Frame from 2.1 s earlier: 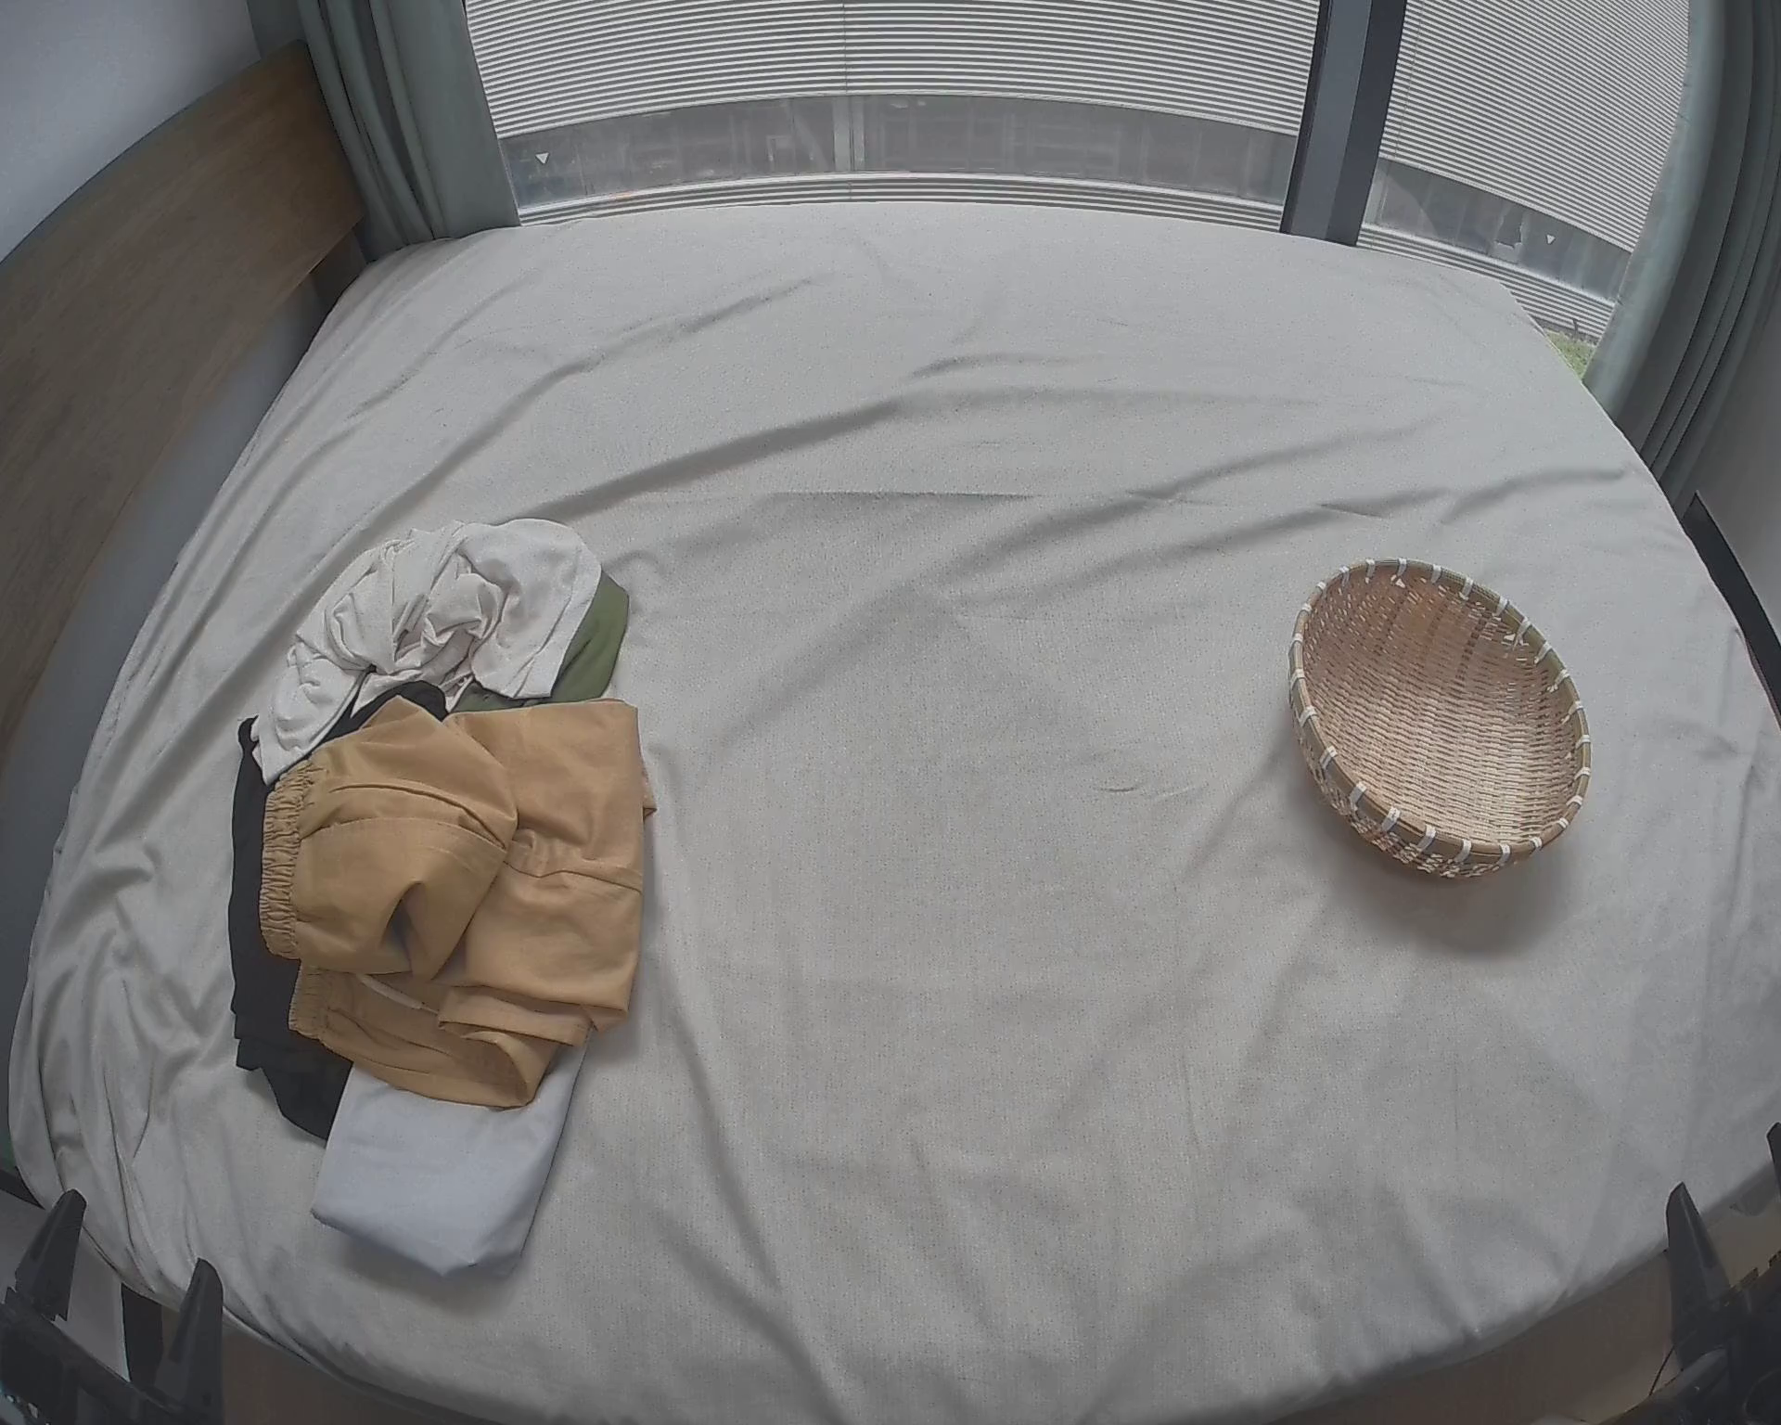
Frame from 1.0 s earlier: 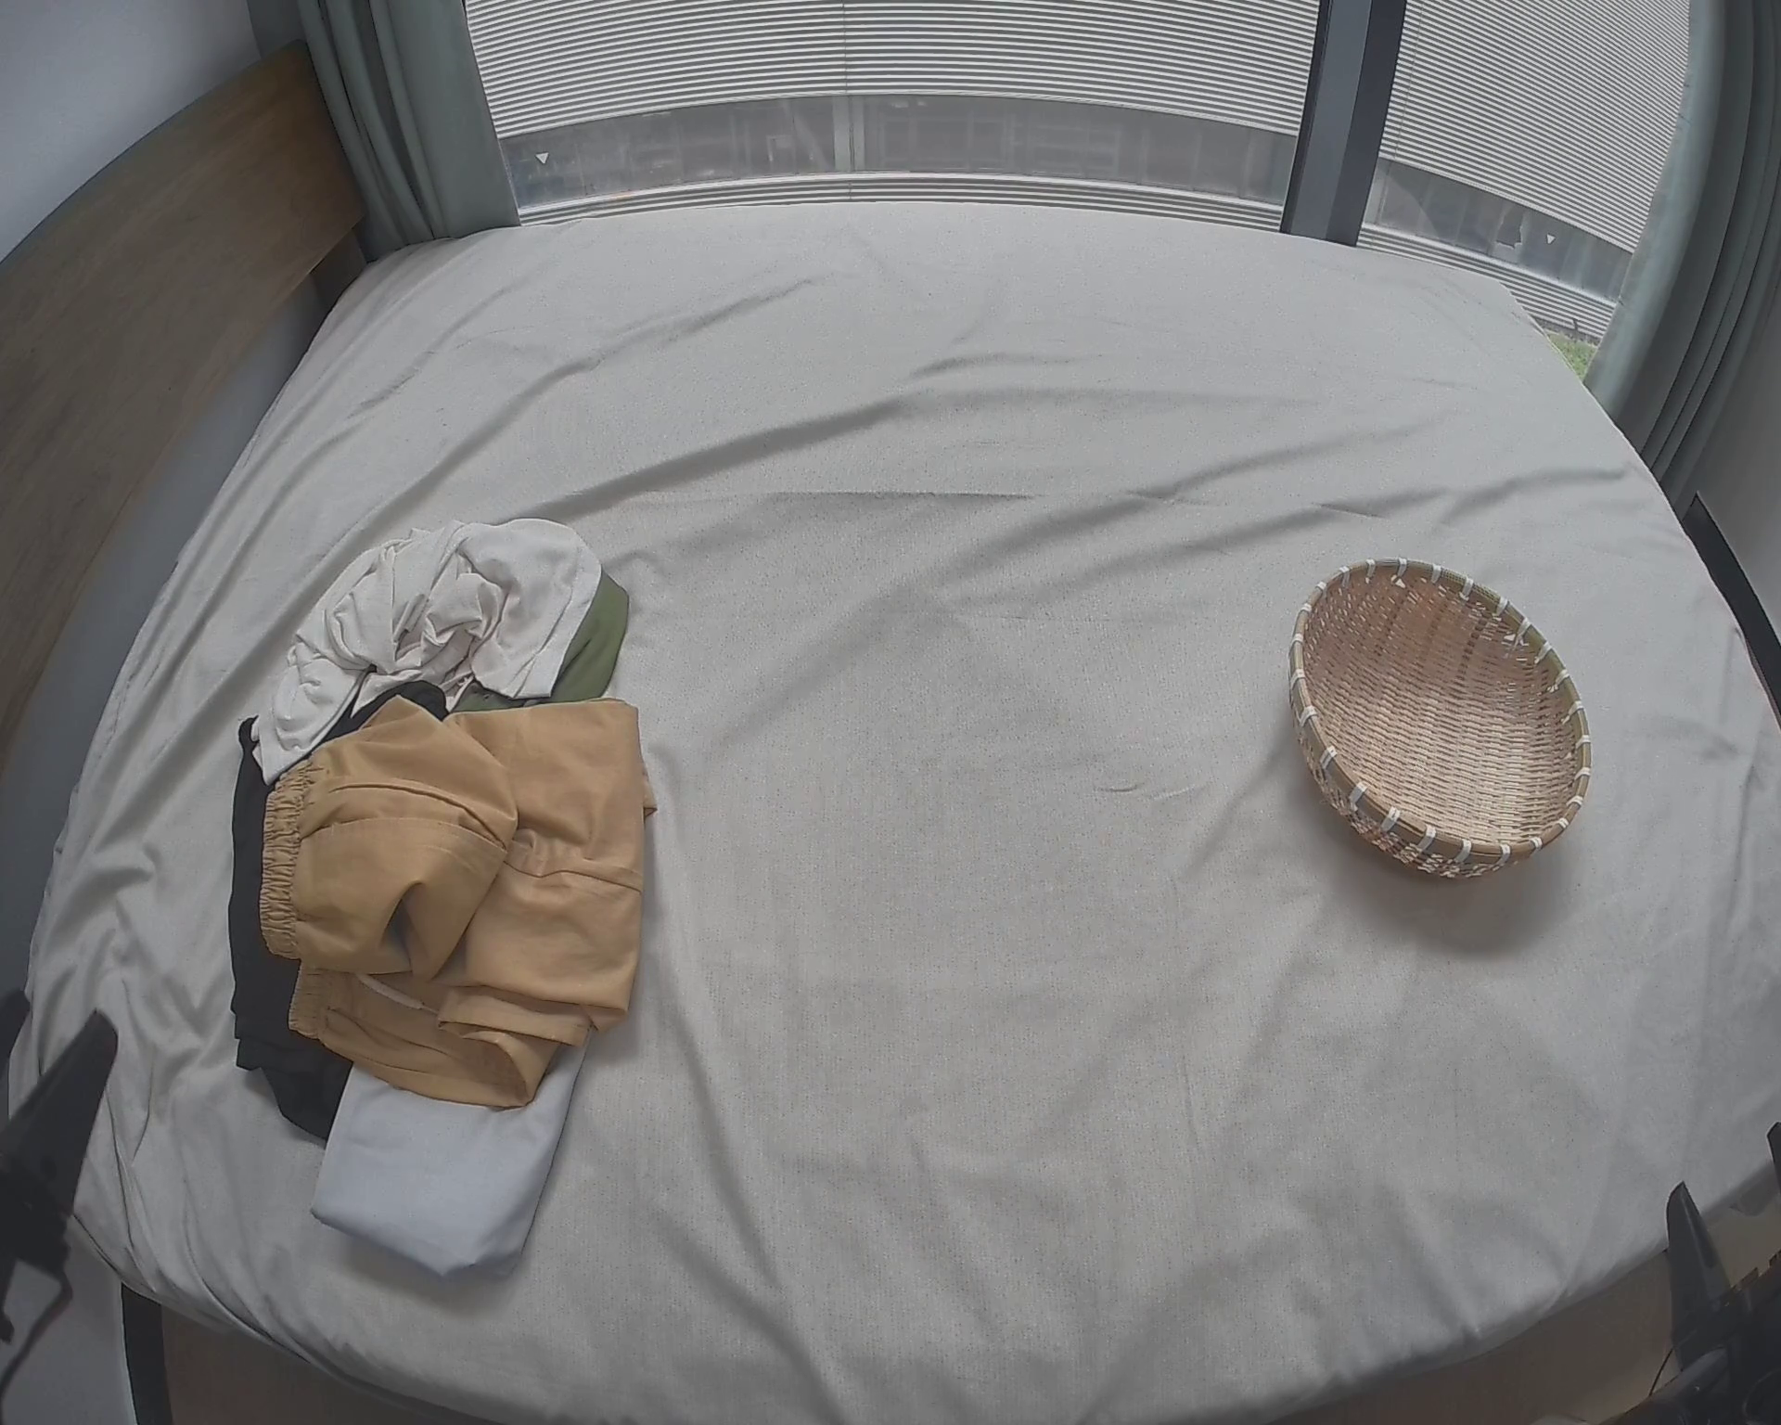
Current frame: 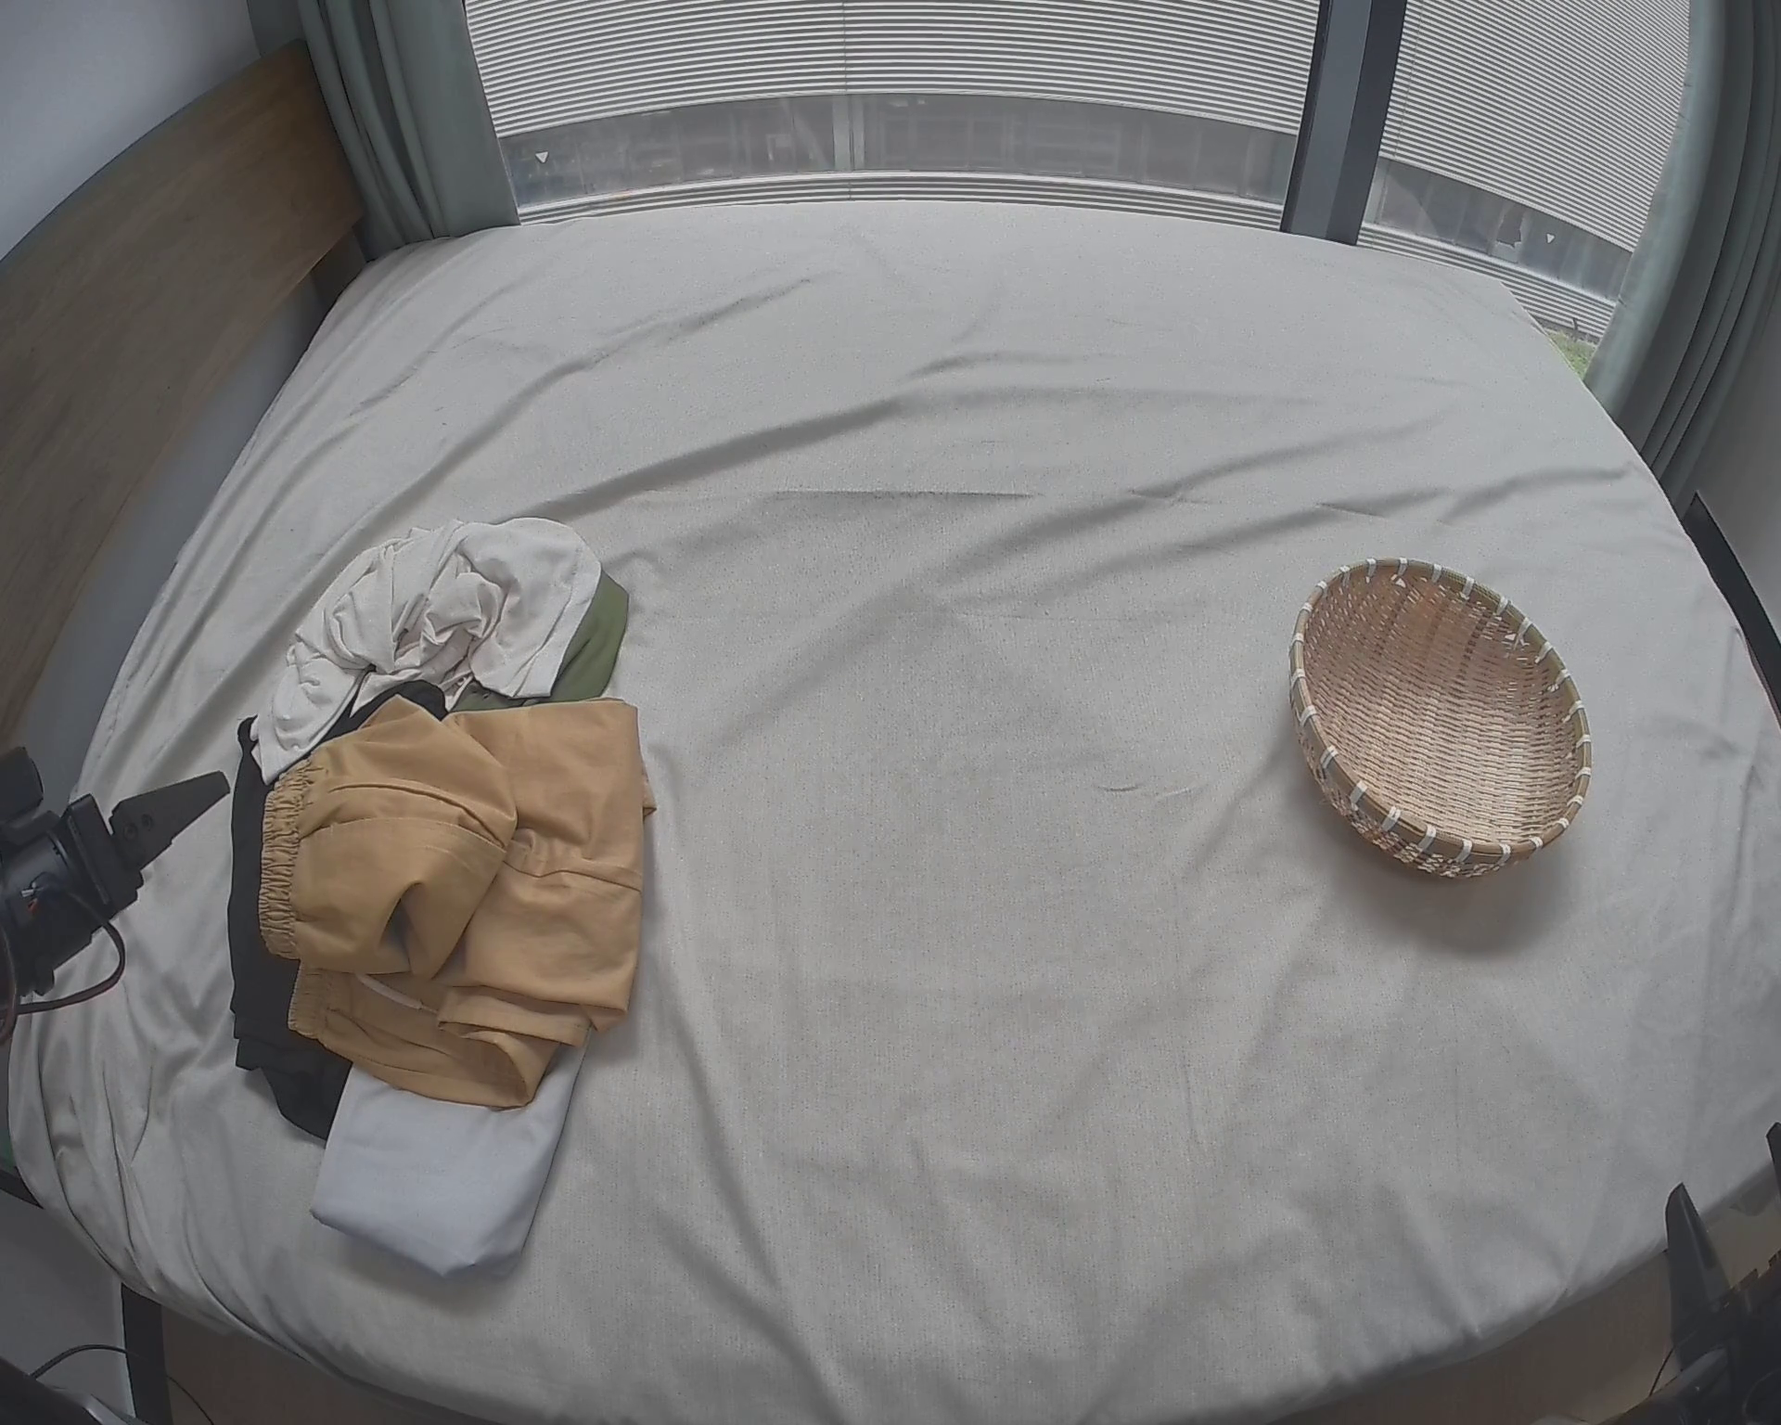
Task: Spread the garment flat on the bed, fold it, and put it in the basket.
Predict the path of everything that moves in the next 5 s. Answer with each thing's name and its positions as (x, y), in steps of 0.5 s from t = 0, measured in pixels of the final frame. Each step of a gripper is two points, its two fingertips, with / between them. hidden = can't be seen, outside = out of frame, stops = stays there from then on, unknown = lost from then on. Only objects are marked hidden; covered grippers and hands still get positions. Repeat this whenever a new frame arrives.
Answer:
tan drawstring shorts: (462, 888) (462, 888) (462, 888) (468, 888) (468, 888) (472, 888) (477, 888) (524, 873) (599, 849) (674, 825) (763, 834)
robot's left gripper: (167, 829)/(221, 780) (210, 822)/(263, 778) (269, 799)/(322, 751) (311, 806)/(367, 755) (319, 841)/(375, 791) (336, 818)/(378, 783) (384, 781)/(387, 777) (487, 721)/(490, 717) (627, 627)/(631, 625) (775, 574)/(780, 573) (911, 362)/(915, 353)

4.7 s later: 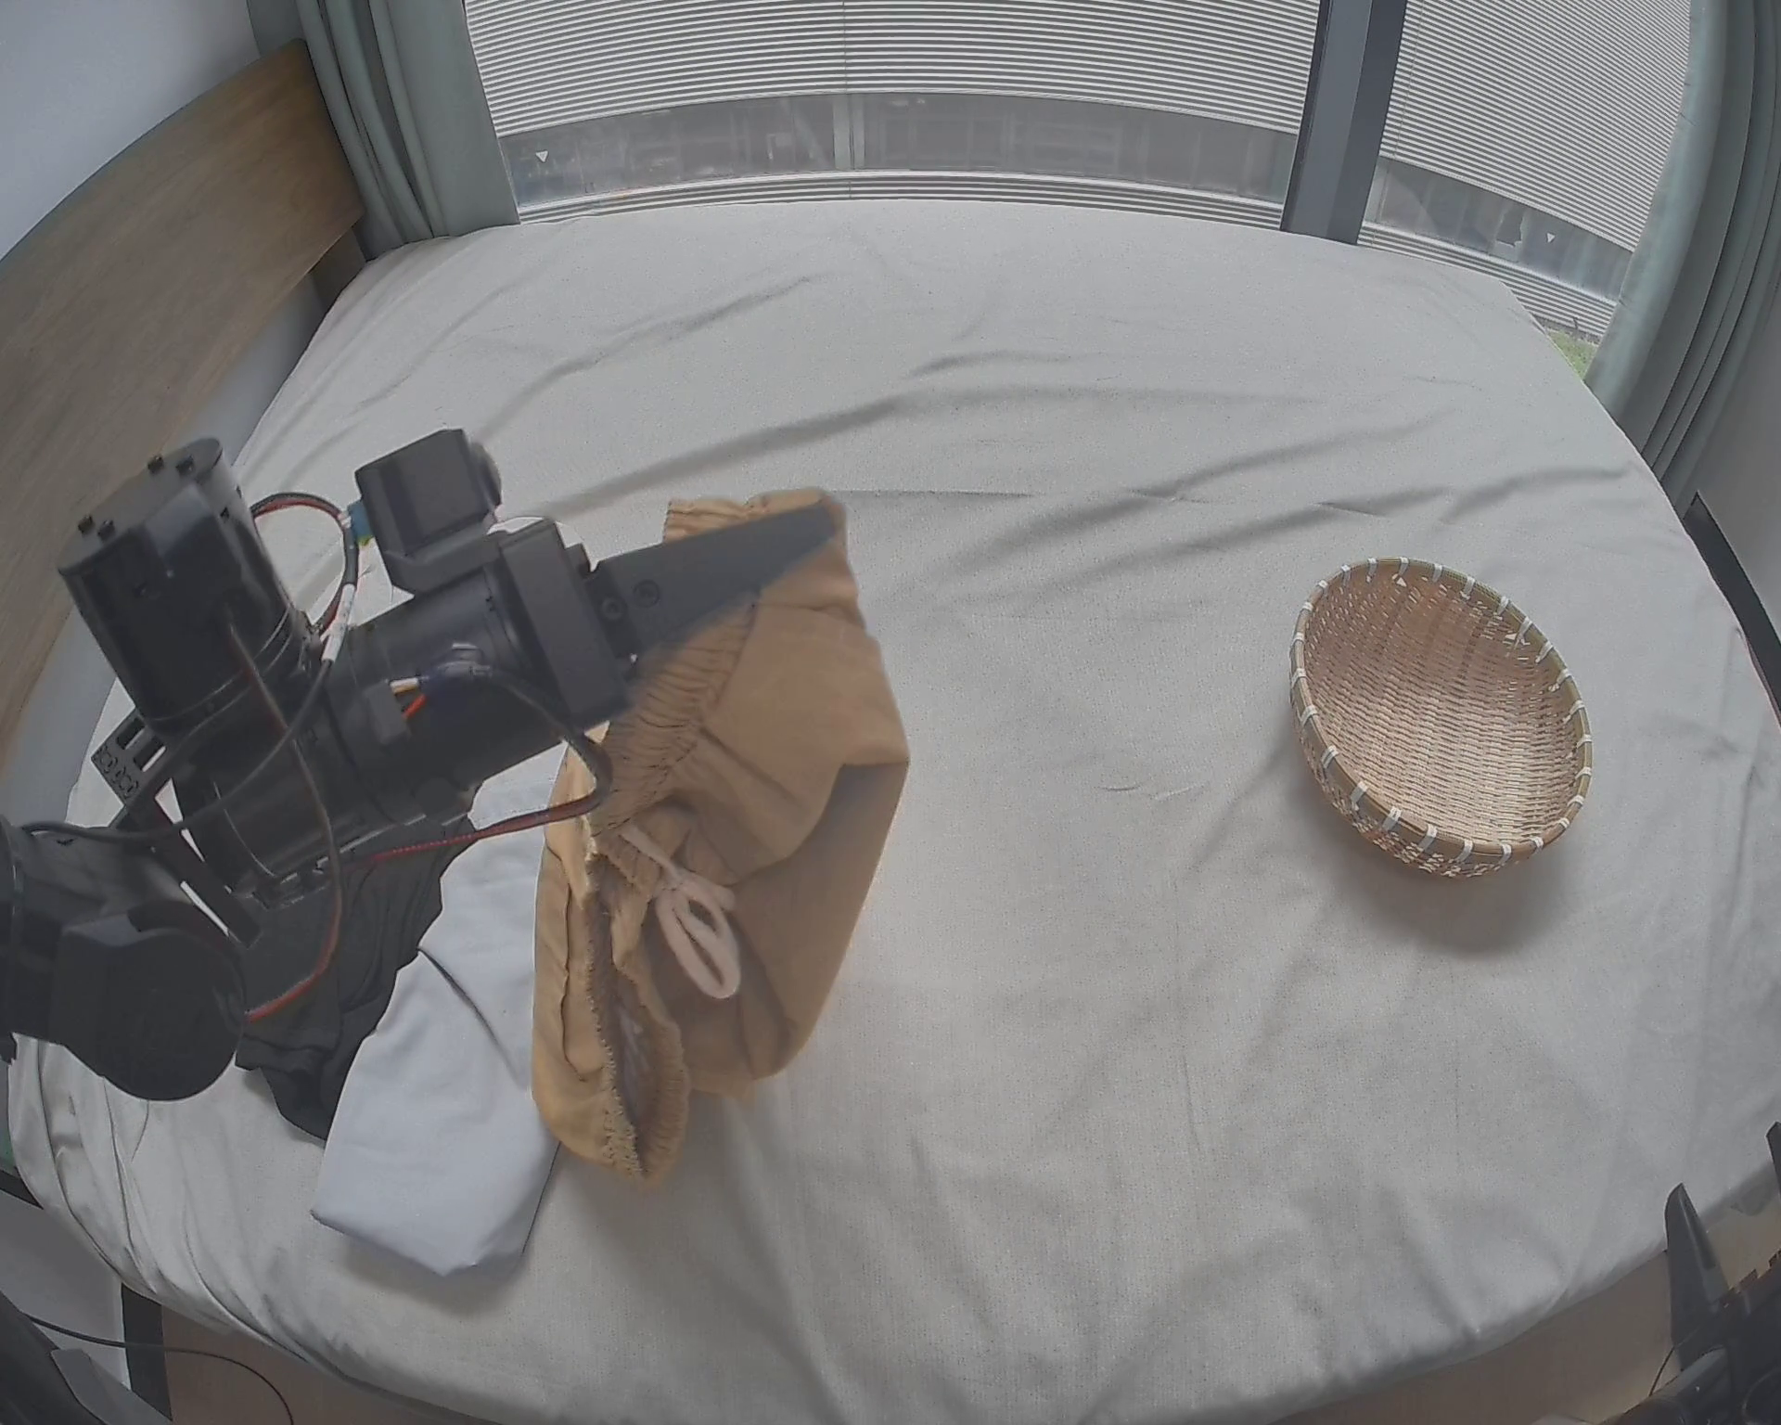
tan drawstring shorts: (704, 816) (803, 846) (884, 871) stops
robot's left gripper: (842, 496)/(847, 492) (866, 395)/(870, 388) (824, 508)/(829, 504) (830, 495)/(835, 491) (834, 470)/(839, 466) (835, 449)/(840, 445) (840, 457)/(846, 453) (853, 472)/(858, 468) (858, 480)/(864, 477) (862, 493)/(868, 490) (865, 501)/(871, 498)
robot's right gripper: (1687, 1179)/(1779, 1121) (1687, 1179)/(1779, 1121) (1687, 1179)/(1779, 1122) outside (1655, 961)/(1675, 937) (1332, 903)/(1387, 935) (1213, 937)/(1278, 985) (1183, 962)/(1244, 1013) (1149, 954)/(1208, 1003) (1164, 970)/(1167, 973) (1138, 921)/(1177, 956)

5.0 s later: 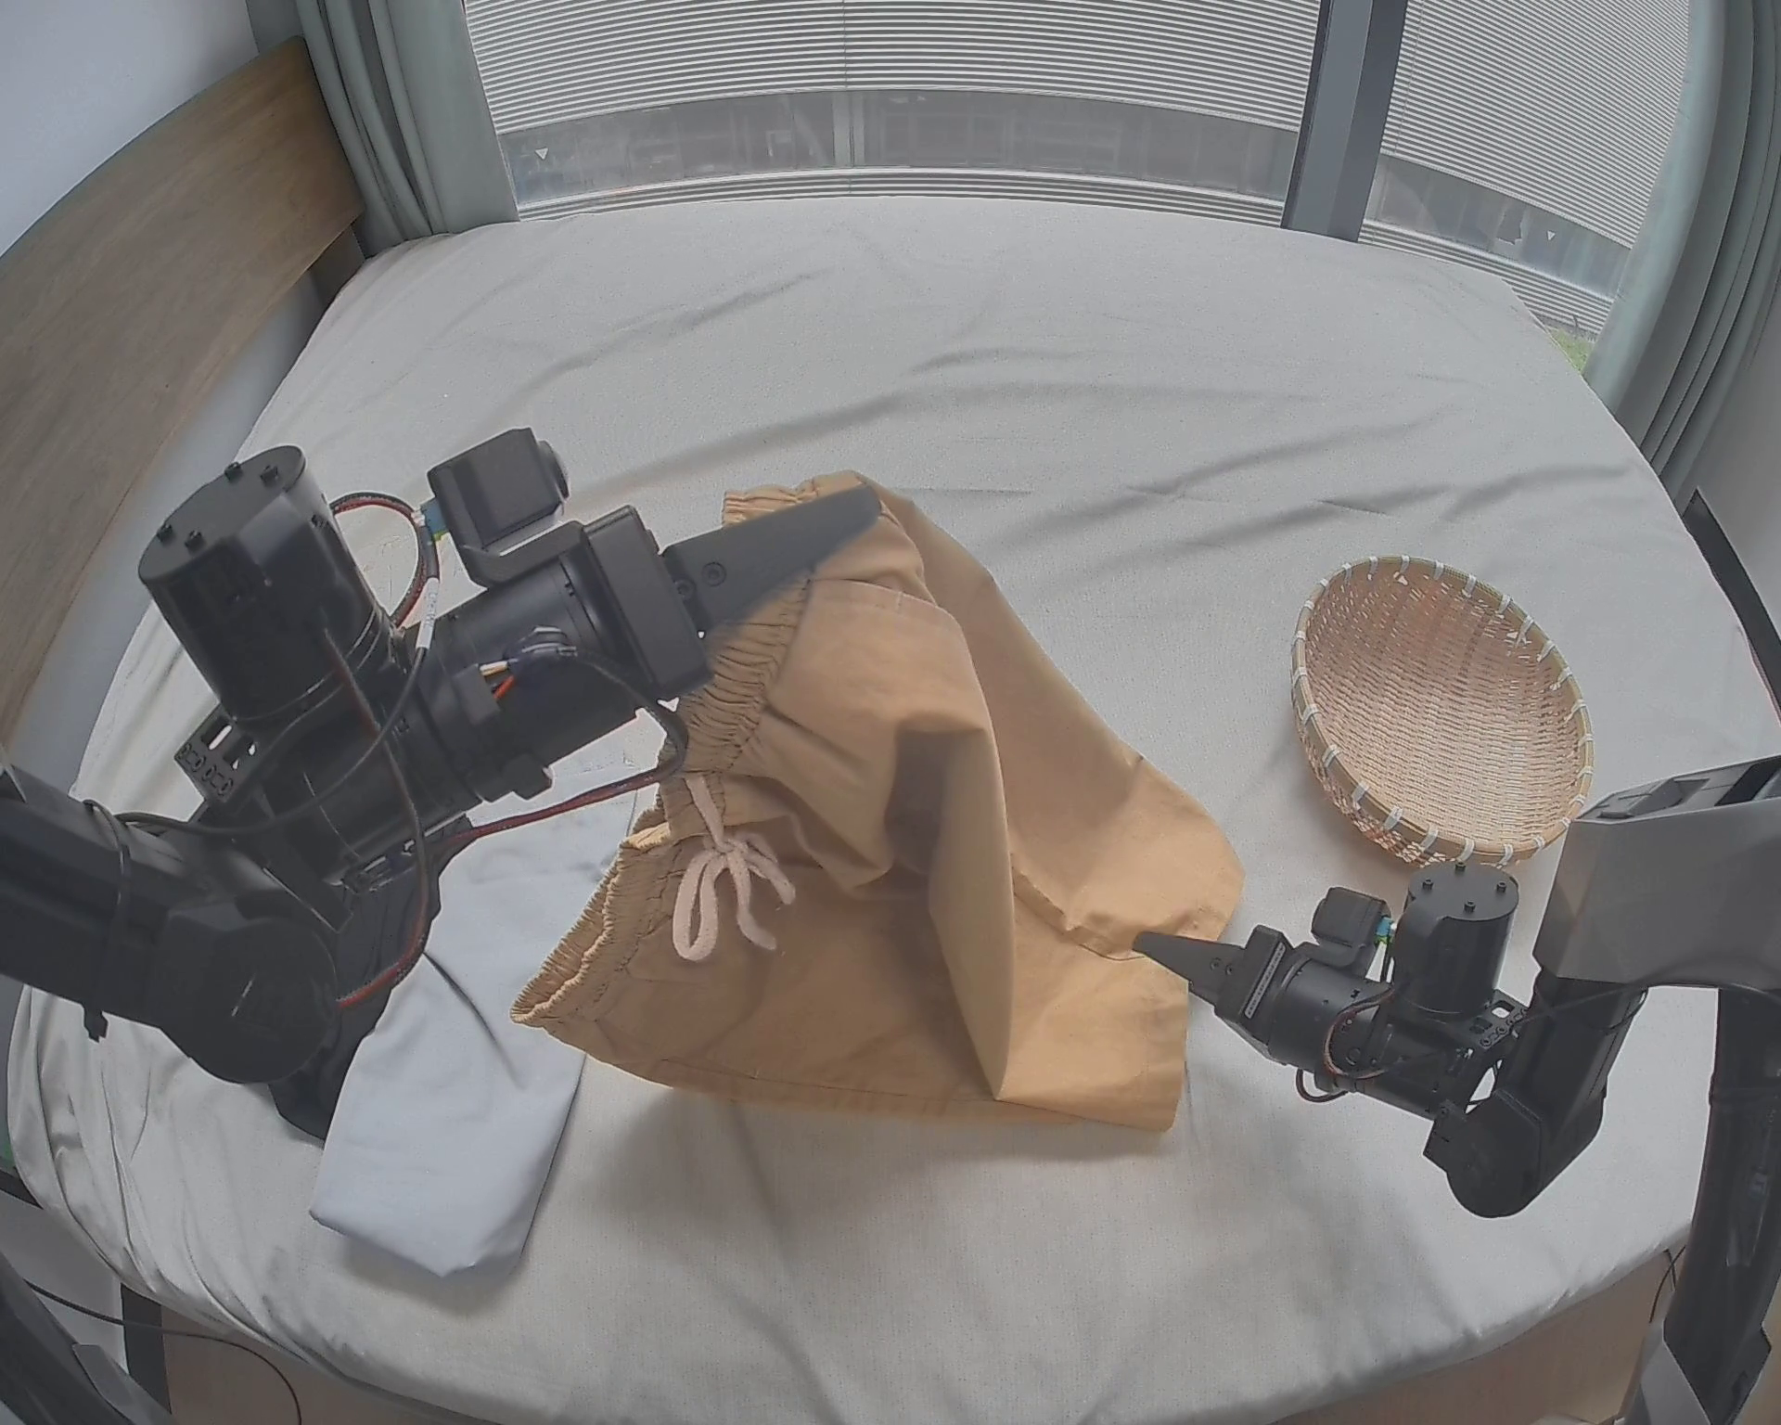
tan drawstring shorts: (890, 863) (893, 866) (893, 866) (890, 869) (903, 861) (950, 843) (982, 847) (975, 858) (959, 864) (947, 871) (935, 871)
robot's left gripper: (865, 501)/(871, 498) (869, 501)/(874, 498) (873, 504)/(879, 501) (873, 507)/(878, 504) (819, 603)/(824, 601) (707, 534)/(707, 528) (587, 724)/(587, 724) (525, 732)/(525, 732) (486, 712)/(486, 711) (462, 707)/(462, 705) (451, 683)/(451, 681)
robot's right gripper: (1138, 921)/(1177, 956) (1093, 900)/(1151, 953) (1067, 902)/(1126, 955) (1098, 946)/(1101, 949) (1223, 837)/(1224, 840) (1391, 720)/(1390, 724) (1537, 622)/(1536, 626) (1524, 686)/(1523, 690) (1508, 724)/(1508, 727) (1498, 737)/(1498, 740) (1465, 744)/(1465, 746)

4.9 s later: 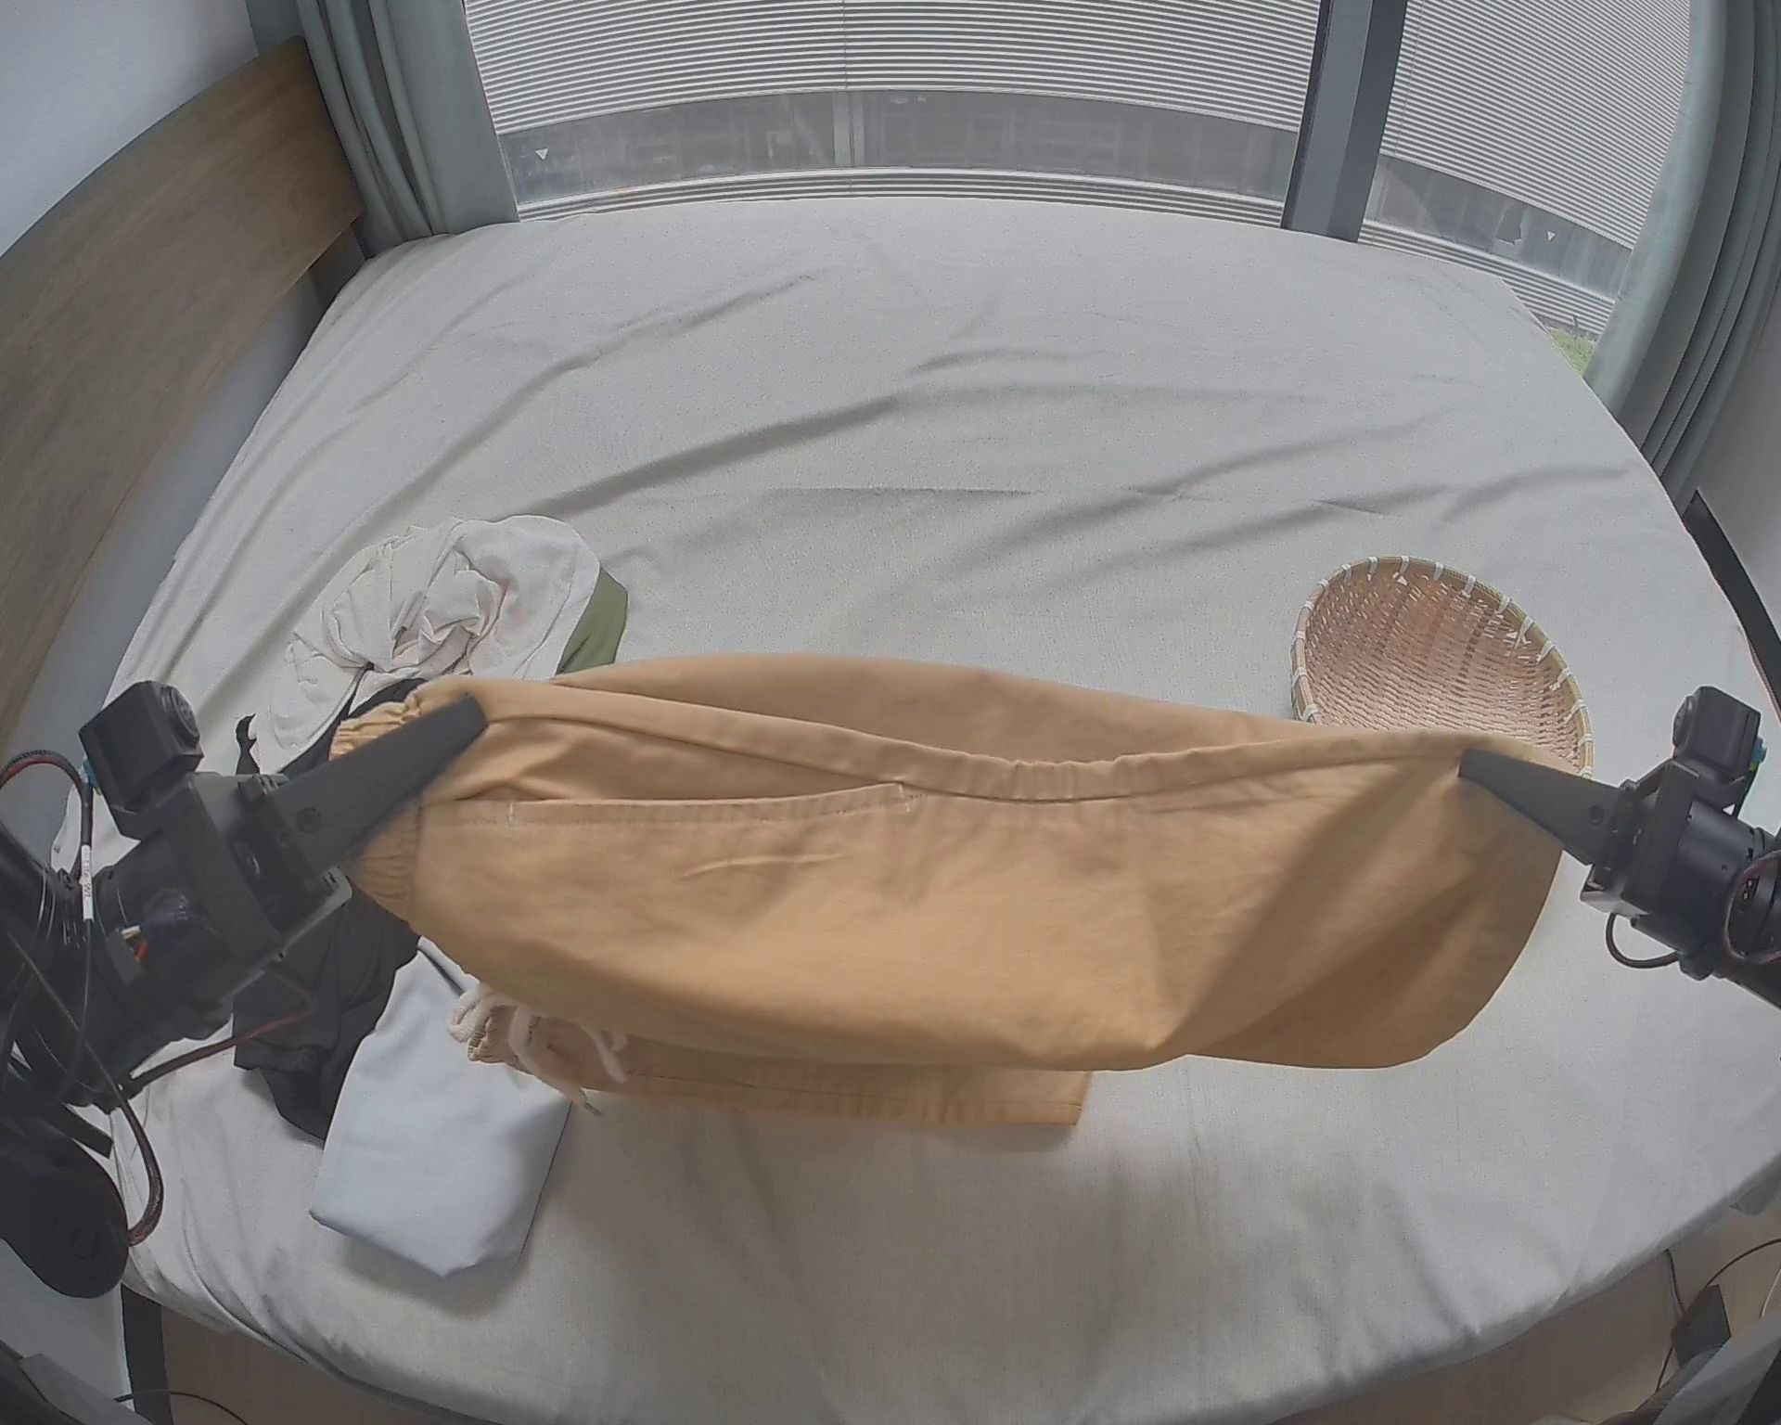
tan drawstring shorts: (938, 877) (923, 846) (908, 815) (896, 789) (889, 791) (859, 831) (857, 849) stops
robot's left gripper: (466, 701)/(465, 700) (444, 653)/(444, 650) (514, 512)/(515, 508) (580, 489)/(583, 485) (615, 483)/(620, 477) (605, 549)/(652, 475) (528, 598)/(586, 526) (514, 632)/(570, 563) (535, 647)/(592, 580) (538, 669)/(595, 604) (535, 682)/(593, 618)
robot's right gripper: (1473, 745)/(1472, 746) (1428, 729)/(1428, 731) (1357, 603)/(1358, 606) (1299, 587)/(1301, 590) (1270, 554)/(1273, 557) (1234, 610)/(1284, 650) (1186, 761)/(1240, 778) (1185, 820)/(1247, 825) (1197, 786)/(1217, 789) (1240, 794)/(1244, 795) (1216, 798)/(1263, 802)

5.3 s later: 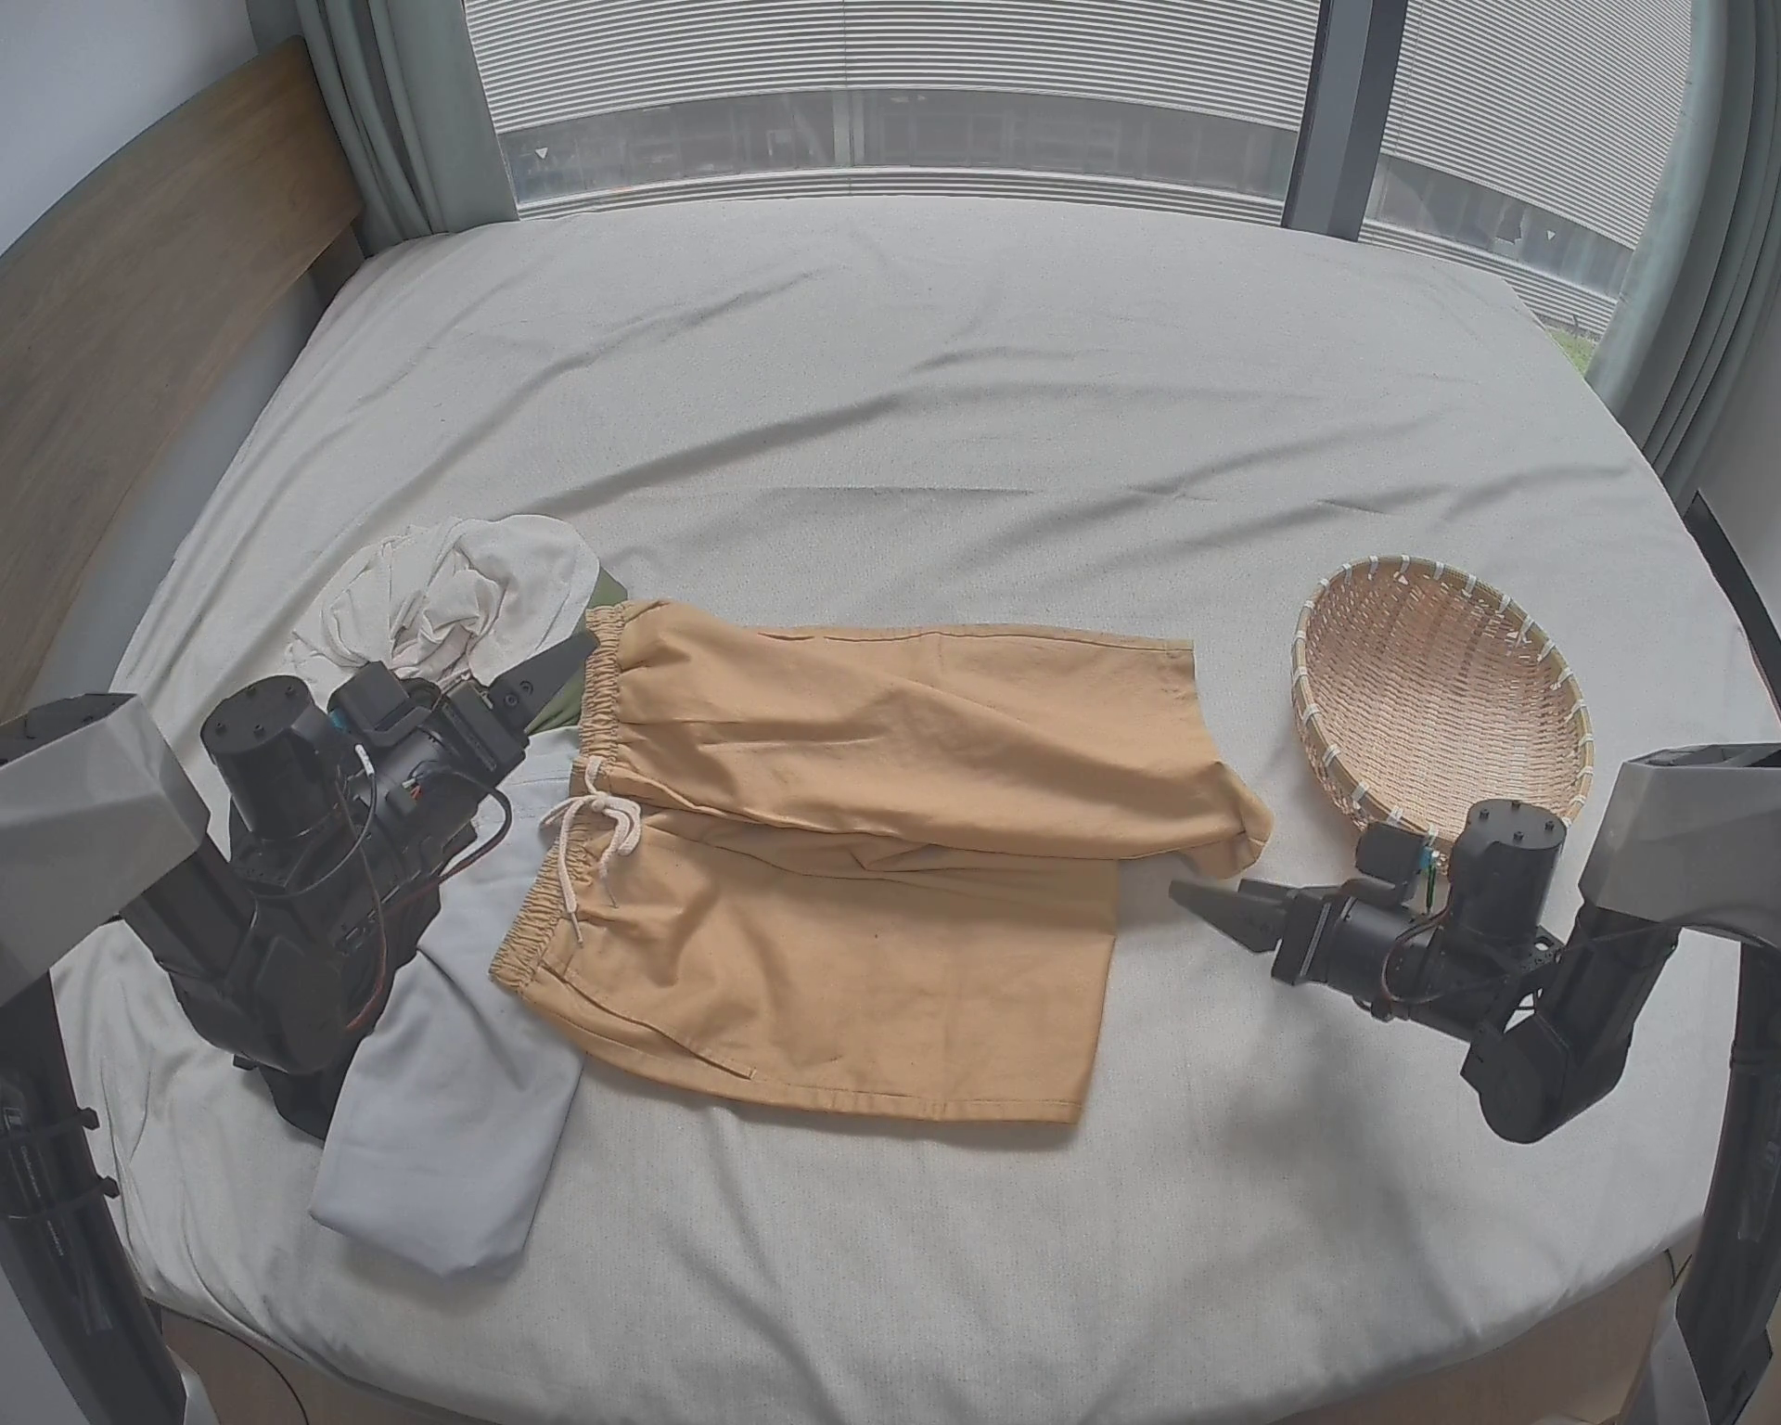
tan drawstring shorts: (863, 854) (863, 854) (863, 854) (863, 854) (879, 868) (891, 882) (891, 885) (888, 881) (890, 881) (888, 878) (880, 869)
robot's left gripper: (538, 714)/(594, 655) (570, 832)/(640, 823) (574, 880)/(659, 929) (589, 909)/(675, 958) (589, 934)/(673, 983) (577, 937)/(661, 985) (579, 945)/(663, 992) (578, 949)/(661, 995) stops
robot's right gripper: (1172, 888)/(1240, 885) (1082, 920)/(1156, 913) (1049, 935)/(1127, 928) (1041, 944)/(1098, 938) (1091, 973)/(1095, 972) (1133, 1009)/(1137, 1008) (998, 959)/(1080, 937) (918, 950)/(1010, 924) (1016, 939)/(1105, 918) (984, 887)/(1075, 869) (864, 869)/(960, 850)

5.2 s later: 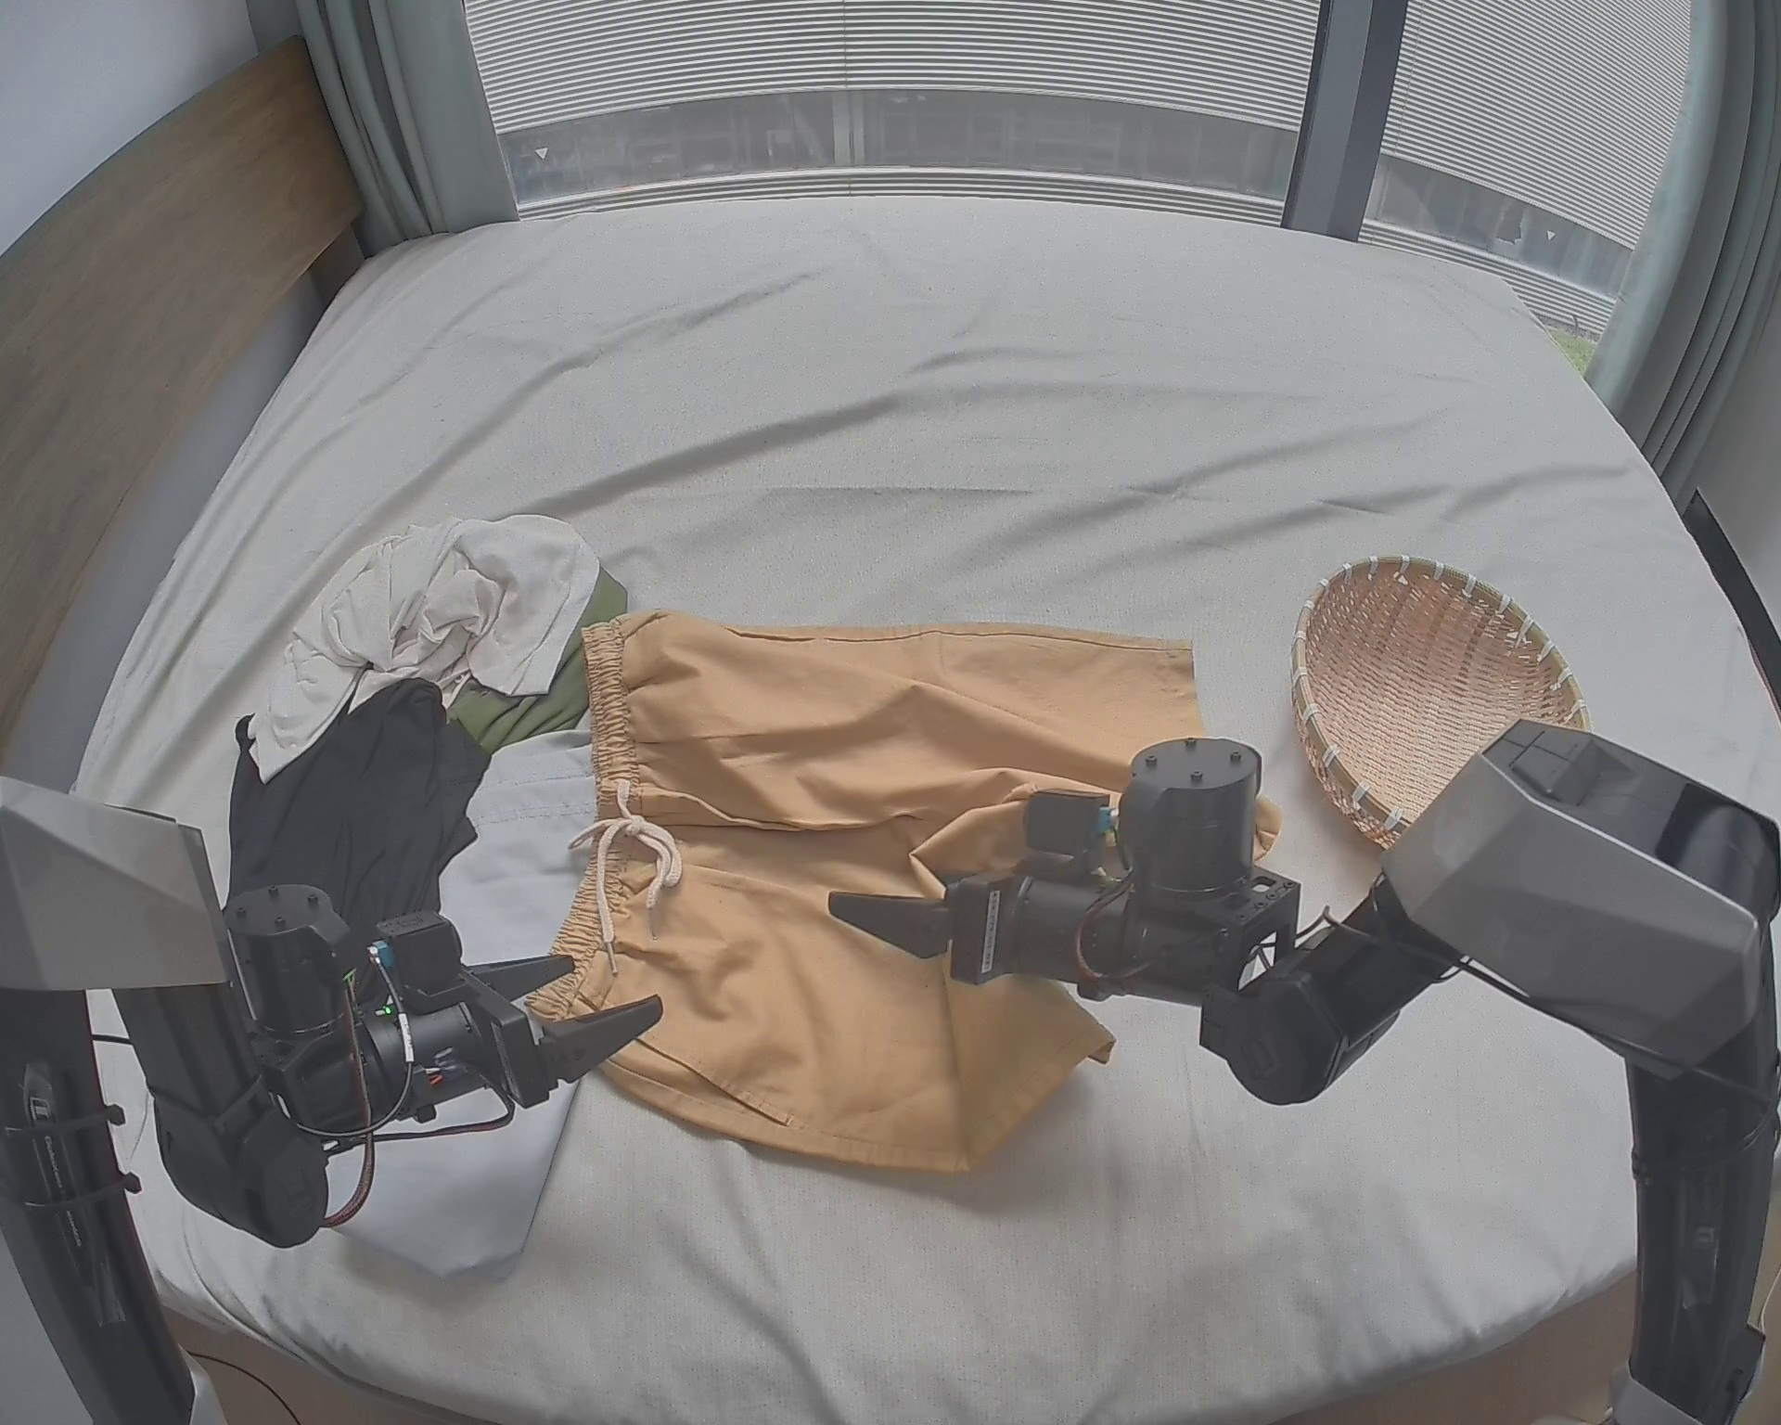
tan drawstring shorts: (877, 866) (865, 861) (854, 857) (854, 857) (857, 858) (870, 864) (893, 882) (908, 894) stops
robot's left gripper: (572, 960)/(655, 1004) (569, 966)/(652, 1009) (570, 959)/(653, 1003) (577, 957)/(661, 1002) (573, 958)/(656, 1003) (580, 959)/(663, 1005) (587, 965)/(671, 1013) (600, 974)/(684, 1023) (554, 976)/(636, 1013) (511, 983)/(593, 1006) (526, 994)/(608, 1017)
robot's right gripper: (833, 894)/(929, 874) (817, 990)/(912, 963) (921, 929)/(1013, 907) (1001, 878)/(1089, 861) (1011, 873)/(1017, 872) (1136, 883)/(1140, 882) (1249, 850)/(1253, 850) (1284, 859)/(1288, 859) (1236, 871)/(1310, 872) (1222, 940)/(1306, 929) (1196, 993)/(1281, 986)

